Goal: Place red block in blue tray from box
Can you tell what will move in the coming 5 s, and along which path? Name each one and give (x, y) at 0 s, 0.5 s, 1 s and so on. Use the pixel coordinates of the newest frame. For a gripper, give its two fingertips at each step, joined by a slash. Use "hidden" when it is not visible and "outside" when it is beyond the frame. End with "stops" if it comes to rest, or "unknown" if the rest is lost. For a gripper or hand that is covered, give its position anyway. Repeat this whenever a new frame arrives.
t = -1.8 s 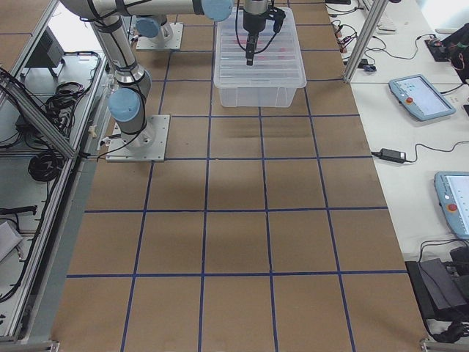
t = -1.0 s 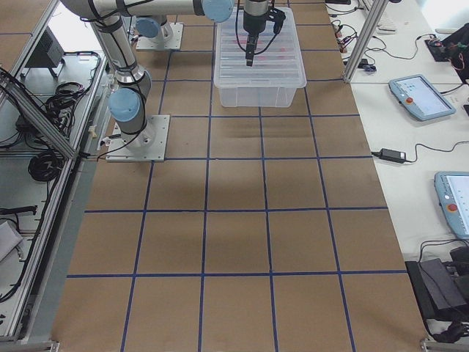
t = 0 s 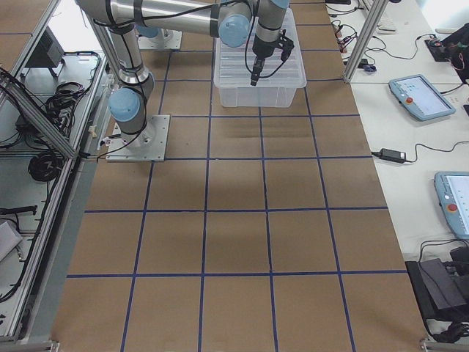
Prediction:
clear plastic box lid: (259, 46) (259, 46) (259, 46) (259, 46) (259, 47) (259, 47) (259, 50) (259, 58) (259, 65) (259, 71) (259, 74)
robot's left gripper: outside outside outside outside outside outside outside outside outside (265, 3)/(265, 12) (260, 16)/(263, 25)
robot's right gripper: (258, 69)/(253, 84) (265, 73)/(261, 87) (265, 77)/(262, 91) (265, 81)/(262, 95) (264, 83)/(262, 97) (265, 84)/(262, 98) (264, 88)/(262, 101) (265, 96)/(264, 110) (265, 106)/(265, 121) (264, 116)/(265, 131) (263, 119)/(264, 135)

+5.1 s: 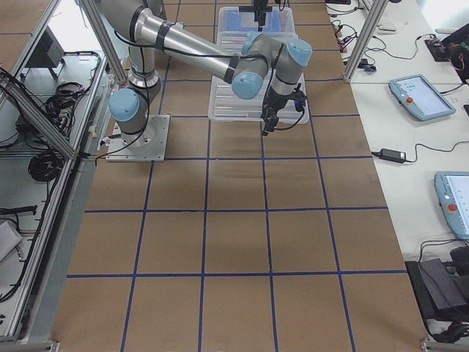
robot's left gripper: (259, 18)/(262, 27) (259, 26)/(261, 36) (255, 34)/(257, 43) (257, 39)/(260, 47) (261, 39)/(262, 42) (264, 24)/(265, 27) outside/(265, 2) outside (257, 10)/(257, 12) (257, 7)/(258, 12) outside
robot's right gripper: (263, 119)/(264, 135) (263, 120)/(264, 136) (265, 112)/(267, 128) (266, 104)/(267, 119) (267, 102)/(268, 118) (269, 101)/(270, 117) (270, 103)/(271, 119) (266, 113)/(266, 130) (263, 124)/(261, 141) stops

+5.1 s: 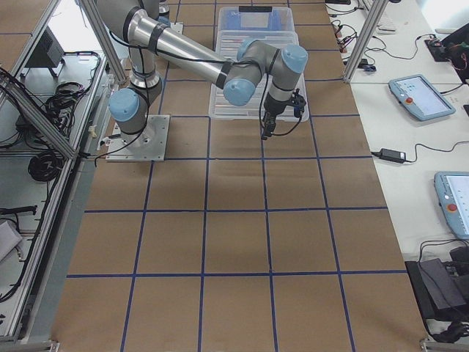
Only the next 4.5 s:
clear plastic box lid: (259, 73) (259, 65) (259, 57) (259, 51) (259, 47) stops
robot's right gripper: (265, 123)/(264, 140) (266, 112)/(265, 127) (266, 103)/(265, 117) (266, 93)/(265, 107) (266, 89)/(264, 102) (265, 86)/(265, 99) (272, 77)/(271, 90) (263, 63)/(261, 76) (253, 51)/(250, 66) (249, 50)/(246, 65)

